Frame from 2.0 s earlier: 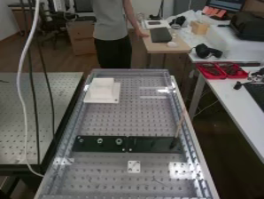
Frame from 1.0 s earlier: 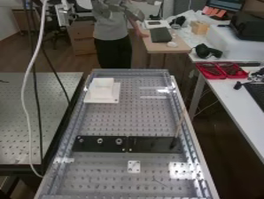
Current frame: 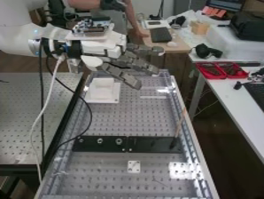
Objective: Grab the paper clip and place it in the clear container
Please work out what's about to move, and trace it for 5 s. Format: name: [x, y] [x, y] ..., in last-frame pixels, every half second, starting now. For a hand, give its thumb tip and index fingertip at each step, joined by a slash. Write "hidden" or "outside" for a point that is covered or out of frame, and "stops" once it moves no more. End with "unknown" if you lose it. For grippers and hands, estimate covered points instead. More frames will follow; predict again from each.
white and grey robot hand: [134, 66]/[163, 51] [130, 96]/[162, 85] [126, 130]/[160, 127] [129, 144]/[152, 143] [133, 155]/[159, 148] [135, 161]/[168, 150] [136, 162]/[169, 152] [135, 162]/[168, 150] [136, 163]/[168, 150] stops
human hand in black glove on the left: [124, 6]/[127, 6] [122, 16]/[127, 18] [122, 26]/[126, 30] [124, 29]/[128, 33] [126, 32]/[131, 35] [126, 34]/[130, 38] [125, 35]/[130, 39] [126, 36]/[130, 40] stops

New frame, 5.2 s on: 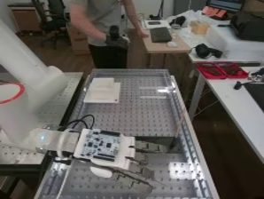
white and grey robot hand: [135, 164]/[167, 149] [135, 165]/[164, 149] [134, 165]/[162, 149] [134, 165]/[160, 149] [136, 163]/[160, 146] [135, 165]/[160, 149] [135, 166]/[161, 150] [136, 164]/[161, 148] [136, 163]/[163, 146] [136, 161]/[164, 143] [138, 145]/[170, 127]
human hand in black glove on the left: [125, 39]/[130, 43] [125, 40]/[129, 43] [125, 41]/[129, 44] [125, 42]/[129, 45] [125, 43]/[129, 46] [125, 44]/[129, 47] [125, 43]/[129, 47] [125, 42]/[129, 45] [125, 40]/[130, 42] [126, 38]/[131, 40] [127, 30]/[132, 31]

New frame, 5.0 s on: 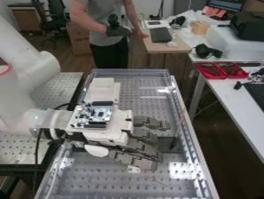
white and grey robot hand: [138, 145]/[170, 127] [139, 137]/[166, 123] [140, 135]/[161, 122] [138, 146]/[165, 135] [135, 156]/[166, 145] [133, 164]/[165, 153] [133, 164]/[164, 151] [133, 163]/[162, 148] [133, 164]/[161, 148] [133, 165]/[161, 150] [133, 165]/[160, 151]
human hand in black glove on the left: [127, 30]/[132, 31] [127, 28]/[133, 30] [127, 28]/[134, 31] [126, 34]/[131, 37] [125, 38]/[130, 41] [125, 41]/[130, 44] [124, 42]/[129, 45] [123, 43]/[128, 45] stops

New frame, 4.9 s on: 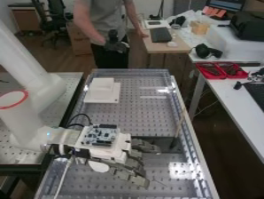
white and grey robot hand: [133, 165]/[160, 151] [134, 165]/[161, 150] [135, 165]/[161, 149] [134, 164]/[159, 147] [134, 163]/[157, 145] [134, 164]/[156, 146] [134, 165]/[156, 148] [135, 165]/[156, 149] [135, 165]/[157, 149] [137, 163]/[159, 143] [140, 156]/[163, 132]
human hand in black glove on the left: [124, 45]/[129, 47] [124, 44]/[129, 47] [124, 44]/[129, 47] [124, 45]/[128, 47] [123, 45]/[128, 47] [123, 46]/[128, 48] [124, 47]/[128, 49] [124, 48]/[129, 49] [125, 48]/[130, 50] [125, 46]/[130, 47] [127, 39]/[132, 40]

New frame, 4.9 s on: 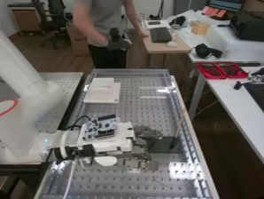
small metal paper clip: hidden hidden hidden [141, 59] [148, 52] [160, 66] [164, 83] [164, 84] [163, 80] [163, 75] [160, 88]
white and grey robot hand: [139, 159]/[162, 136] [142, 143]/[165, 117] [142, 93]/[165, 48] [140, 59]/[161, 17] [147, 52]/[163, 23] [159, 66]/[167, 41] [163, 83]/[171, 61] [163, 84]/[174, 65] [161, 79]/[172, 60] [160, 75]/[171, 55] [155, 75]/[172, 58]
human hand in black glove on the left: [127, 43]/[132, 43] [128, 27]/[133, 26] [127, 7]/[131, 4] outside outside [131, 16]/[135, 15] [132, 23]/[136, 22] [132, 23]/[137, 23] [132, 21]/[137, 20] stops

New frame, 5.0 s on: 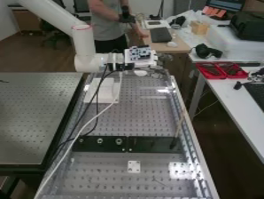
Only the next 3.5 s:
white and grey robot hand: [155, 75]/[172, 58] [156, 64]/[174, 44] [156, 56]/[177, 36] [156, 48]/[180, 28] [156, 41]/[182, 22] [158, 40]/[183, 24] [160, 41]/[184, 26] [161, 41]/[186, 26]
human hand in black glove on the left: [130, 20]/[136, 19] [131, 4]/[135, 5] outside outside outside outside outside outside

